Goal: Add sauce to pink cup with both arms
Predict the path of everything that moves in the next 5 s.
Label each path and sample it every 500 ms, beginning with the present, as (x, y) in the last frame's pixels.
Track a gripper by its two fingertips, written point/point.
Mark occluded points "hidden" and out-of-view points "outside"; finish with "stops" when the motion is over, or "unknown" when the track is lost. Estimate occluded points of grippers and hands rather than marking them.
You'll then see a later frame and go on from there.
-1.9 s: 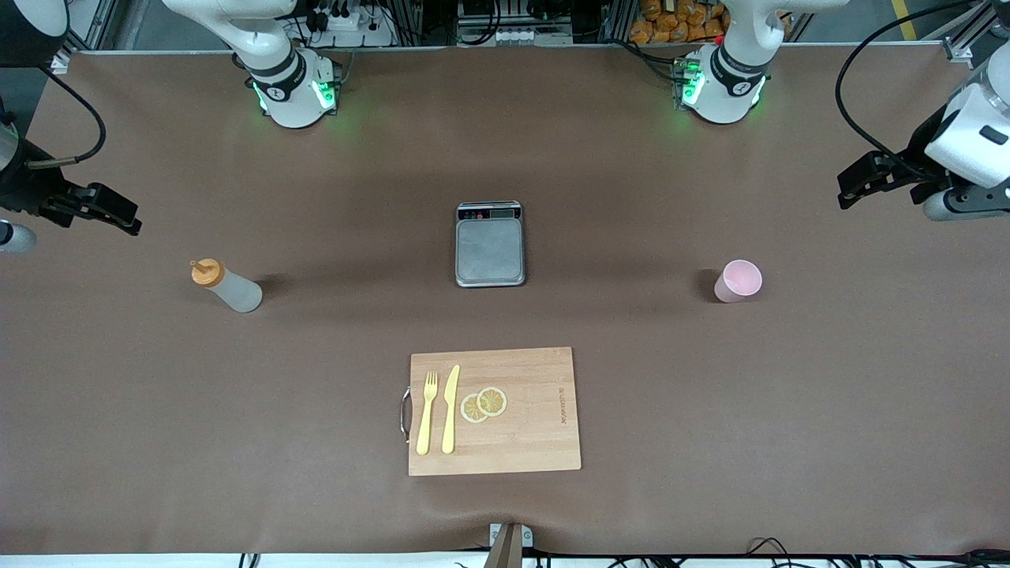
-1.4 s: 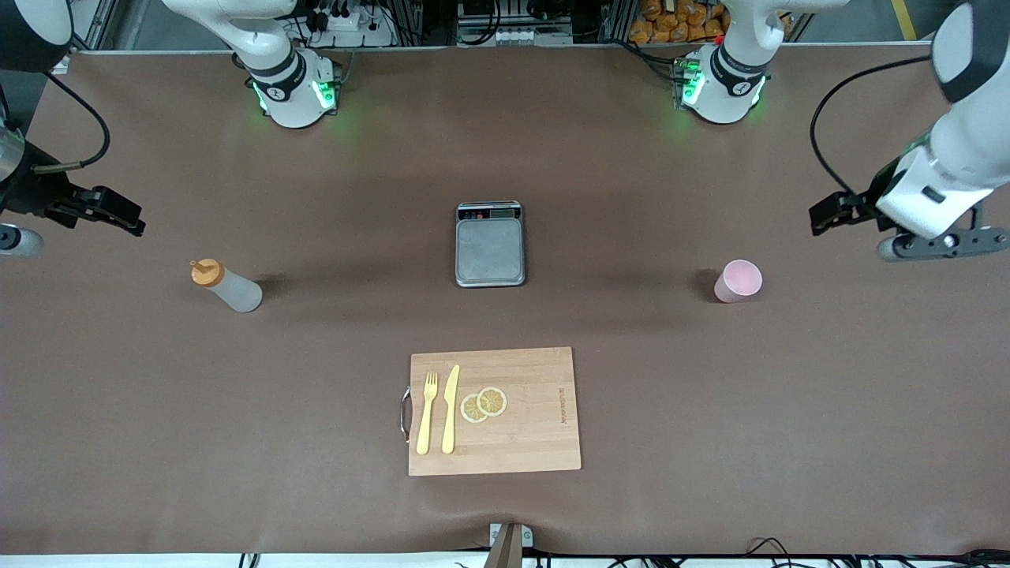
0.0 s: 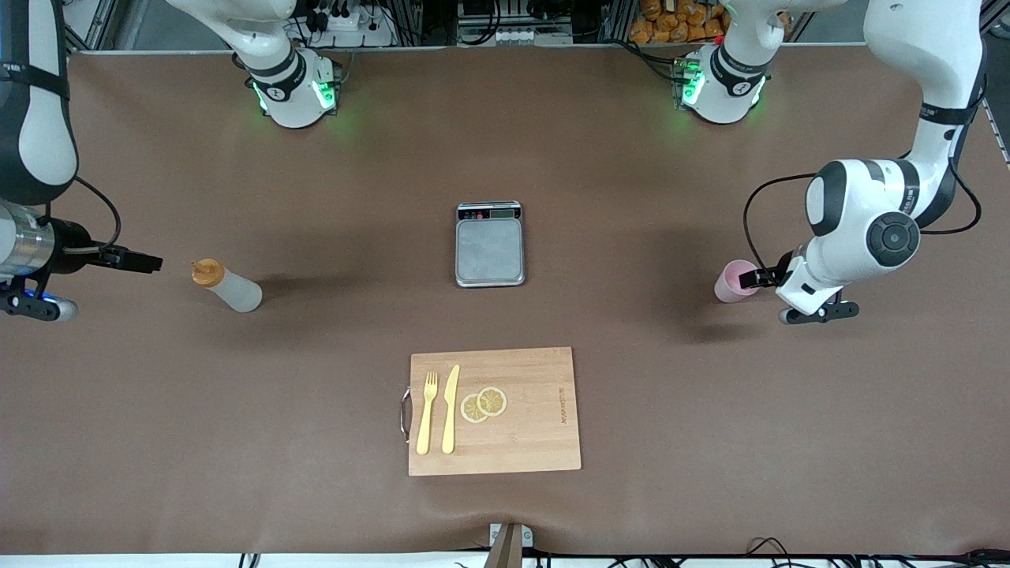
pink cup: (737, 281) (737, 281) (736, 281) (702, 278) (662, 274) (595, 253) (528, 235) (494, 237) (484, 242) stops
robot's left gripper: (746, 285)/(788, 279) (745, 283)/(780, 278) (748, 282)/(757, 280) (736, 289)/(737, 289) (682, 276)/(684, 276) (610, 251)/(612, 251) (545, 230)/(546, 230) (512, 228)/(514, 228) (498, 238)/(499, 238) (498, 240)/(500, 240) (489, 241)/(508, 237)
robot's right gripper: (110, 251)/(158, 264) (138, 260)/(176, 275) (153, 277)/(185, 295) (190, 288)/(211, 310) (209, 290)/(226, 315) (224, 268)/(240, 295) (235, 271)/(245, 290) (236, 275)/(242, 287) (224, 278)/(230, 290) (238, 279)/(246, 291) (249, 284)/(257, 297)

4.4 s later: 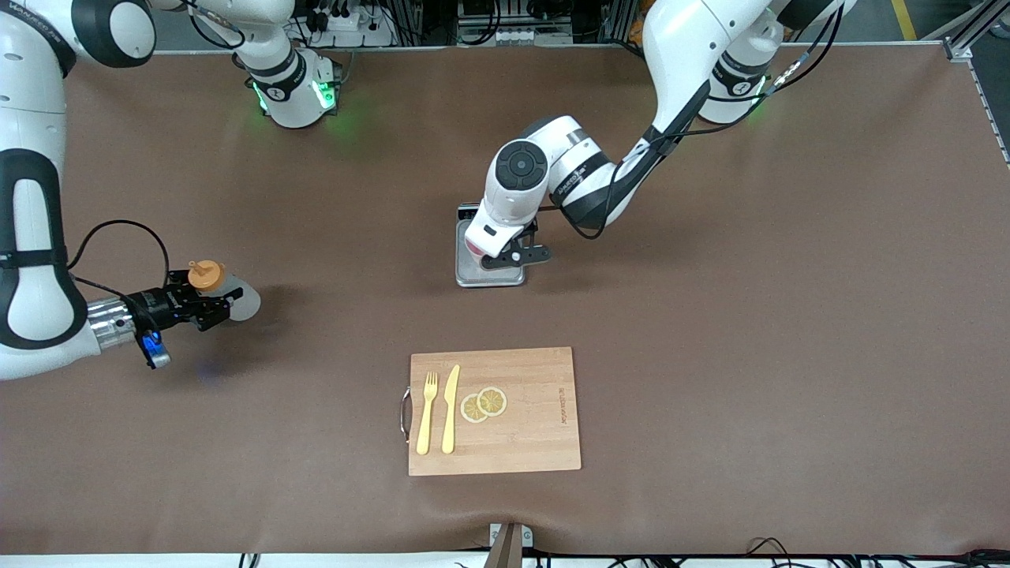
sauce bottle with orange cap: (226, 292) (238, 298) (265, 307) (291, 315) (320, 310) (352, 295) (384, 279) (399, 270) (406, 261) (415, 250) (415, 248)
robot's left gripper: (498, 240)/(500, 240) (494, 242)/(506, 239) (475, 239)/(516, 229) (512, 235)/(560, 219) (582, 262)/(629, 240) (644, 273)/(694, 251) (675, 280)/(726, 259) (676, 278)/(726, 257) (686, 282)/(736, 260) (742, 288)/(798, 273) (809, 270)/(872, 262)
robot's right gripper: (235, 278)/(243, 290) (246, 284)/(255, 297) (259, 290)/(267, 303) (295, 302)/(303, 316) (338, 312)/(346, 327) (346, 297)/(354, 313) (372, 278)/(380, 294) (388, 266)/(395, 282) (396, 254)/(402, 270) (405, 235)/(411, 250) (404, 237)/(409, 252)

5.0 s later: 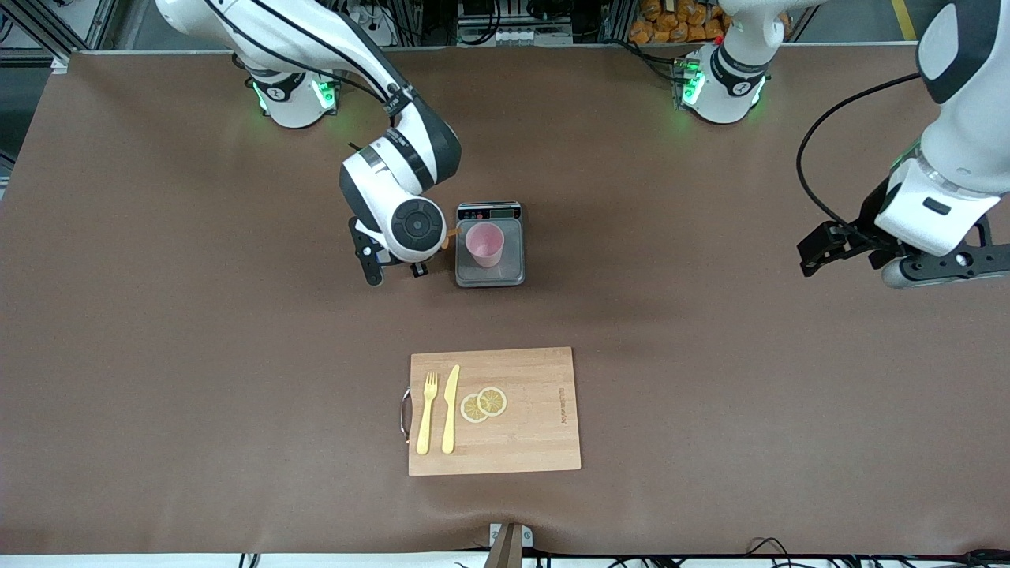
sauce bottle with orange cap: (415, 248) (415, 246) (417, 245) (416, 246) (407, 249) (402, 250) (368, 246) (295, 241) (214, 243) (199, 250) (203, 269)
robot's left gripper: (807, 272)/(869, 264) (832, 239)/(900, 230) (847, 217)/(917, 208) (877, 201)/(952, 194) (878, 201)/(953, 194) (874, 200)/(948, 194) (862, 193)/(936, 189) (863, 182)/(935, 176) stops
robot's right gripper: (403, 237)/(409, 252) (408, 237)/(413, 252) (403, 230)/(408, 246) (401, 233)/(405, 248) (394, 241)/(399, 257) (400, 235)/(407, 253) (367, 238)/(380, 256) (294, 230)/(311, 247) (213, 222)/(228, 237) (201, 230)/(212, 243) (210, 257)/(220, 270)

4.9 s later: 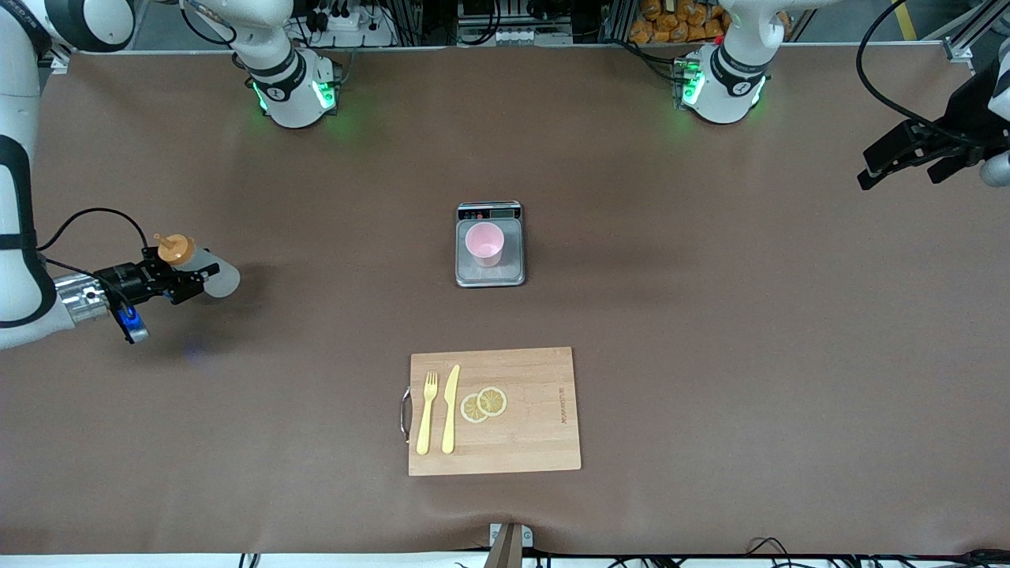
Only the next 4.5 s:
sauce bottle with orange cap: (200, 268) (213, 273) (217, 273) stops
robot's left gripper: (864, 184)/(928, 177) (865, 177)/(930, 171) (861, 180)/(925, 173) (851, 185)/(915, 179) stops
robot's right gripper: (209, 253)/(219, 266) (221, 257)/(230, 270) (223, 255)/(237, 275) (200, 251)/(220, 279) (151, 245)/(175, 275) (114, 218)/(147, 246) (111, 197)/(162, 219) (79, 225)/(137, 237) stops

